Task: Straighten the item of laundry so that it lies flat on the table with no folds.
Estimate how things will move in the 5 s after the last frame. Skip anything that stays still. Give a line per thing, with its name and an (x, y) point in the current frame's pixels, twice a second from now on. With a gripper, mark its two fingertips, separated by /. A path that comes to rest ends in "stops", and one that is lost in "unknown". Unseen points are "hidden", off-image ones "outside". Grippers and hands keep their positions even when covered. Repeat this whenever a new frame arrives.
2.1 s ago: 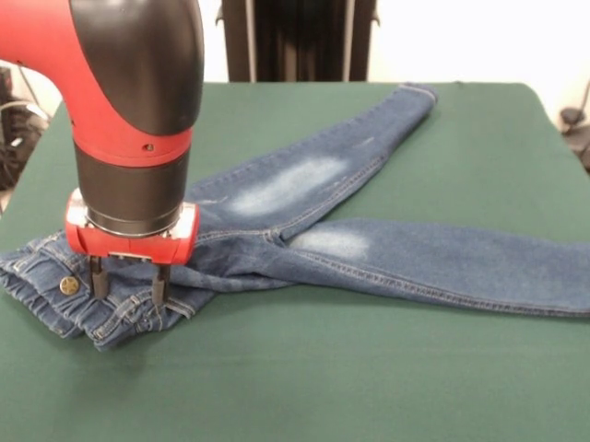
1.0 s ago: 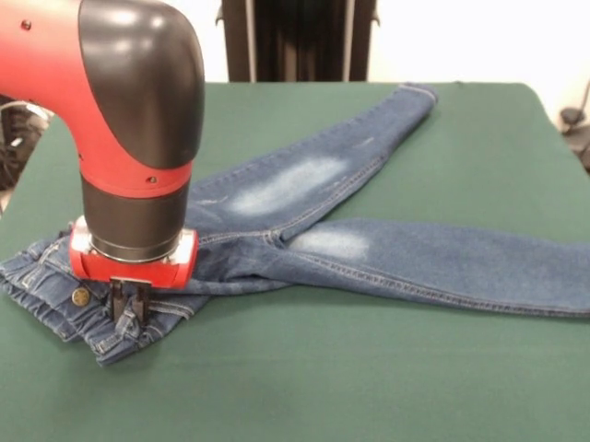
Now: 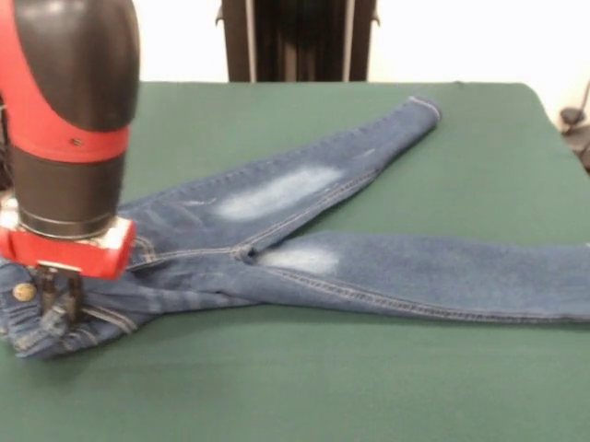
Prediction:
blue denim jeans: (277, 247) (259, 252) (250, 256) (248, 257) stops
gripper: (64, 325)/(63, 325) (5, 323)/(4, 323) (9, 333)/(8, 332) (9, 347)/(8, 347) (4, 354)/(3, 354) (1, 357)/(1, 357) outside (15, 361)/outside (8, 356)/outside outside outside

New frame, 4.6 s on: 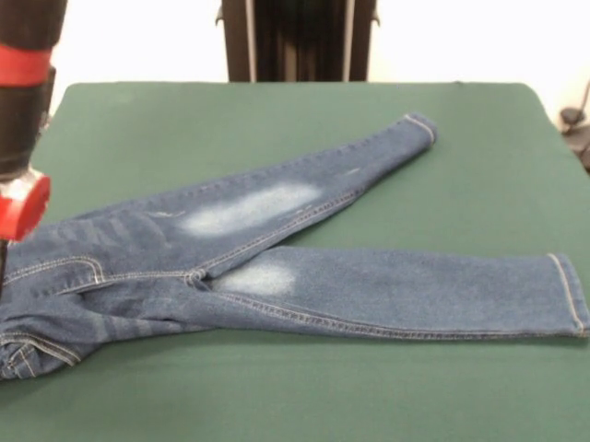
gripper: outside outside (23, 278)/outside (119, 292)/(59, 282) (171, 286)/(113, 270) (193, 286)/(141, 263) (221, 297)/(175, 268) (267, 320)/(227, 286) (287, 333)/(254, 296) (282, 326)/(256, 286) (279, 323)/(261, 281)

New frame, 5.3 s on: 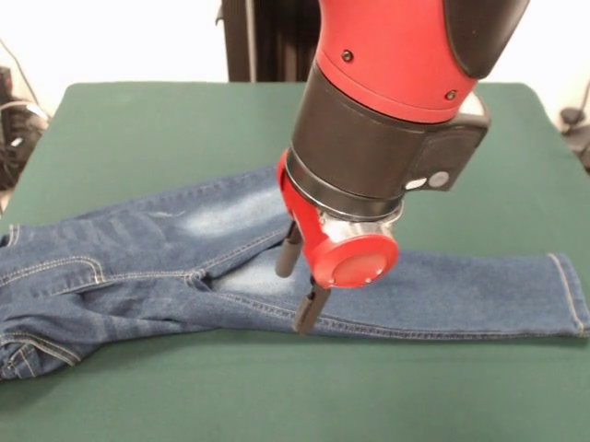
gripper: (291, 325)/(278, 282) (308, 328)/(302, 286) (321, 345)/(322, 303) (369, 373)/(371, 331) (407, 383)/(407, 339) (426, 377)/(426, 333) (470, 355)/(468, 312) (467, 345)/(467, 304) (460, 361)/(460, 320) (447, 374)/(448, 334) (429, 380)/(431, 342)

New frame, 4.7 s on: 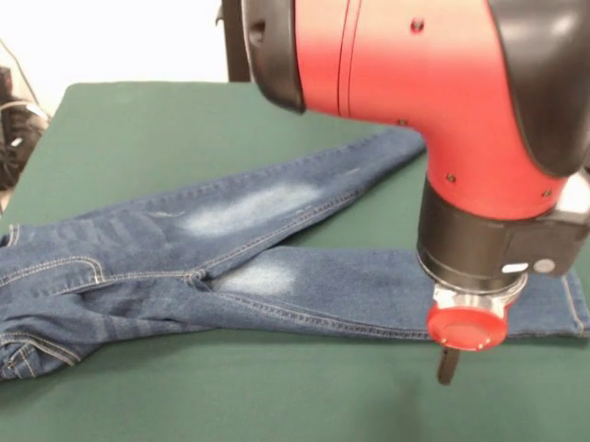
gripper: (444, 375)/(445, 336) (424, 380)/(426, 343) (423, 382)/(426, 346) (424, 364)/(424, 363) (424, 364)/(424, 364) (424, 363)/(424, 363) (439, 344)/(439, 344) (452, 325)/(452, 325) (450, 327)/(450, 327) (446, 347)/(447, 309) (446, 347)/(447, 310)

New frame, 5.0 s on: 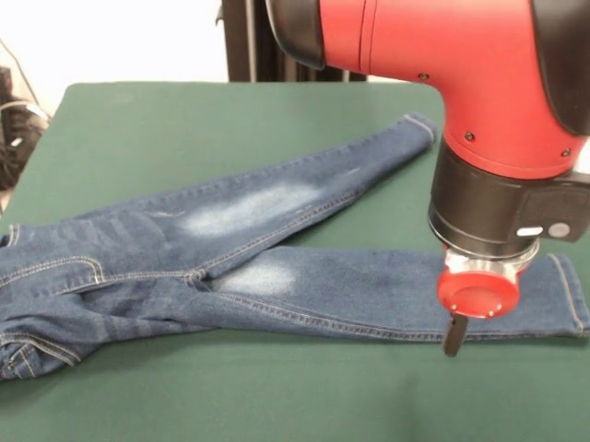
gripper: (446, 348)/(447, 310) (446, 350)/(447, 313) (439, 354)/(441, 318) (435, 358)/(437, 322) (429, 364)/(432, 329) (429, 367)/(433, 332) (430, 366)/(433, 338) (432, 355)/(432, 355) stops

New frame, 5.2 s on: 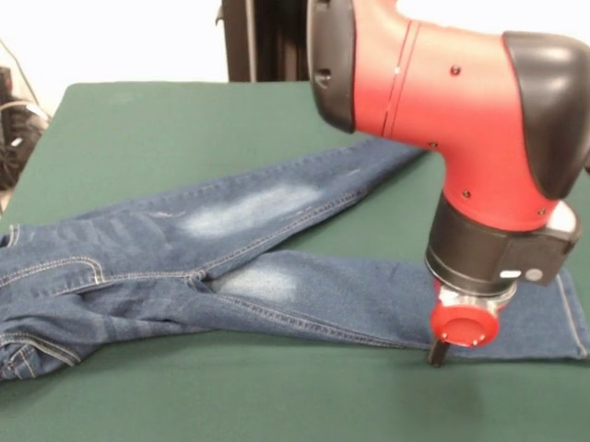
blue denim jeans: (246, 265) (246, 265) (246, 265) (245, 264) (244, 263) (242, 265) (241, 271) (244, 276) stops
gripper: (433, 360)/(433, 360) (432, 360)/(432, 360) (432, 356)/(432, 356) (433, 349)/(433, 349) (435, 342)/(435, 342) (436, 332)/(436, 332) (434, 326)/(434, 326) (422, 332)/(422, 332) (420, 344)/(420, 344) (426, 351)/(426, 351) (425, 351)/(425, 351)

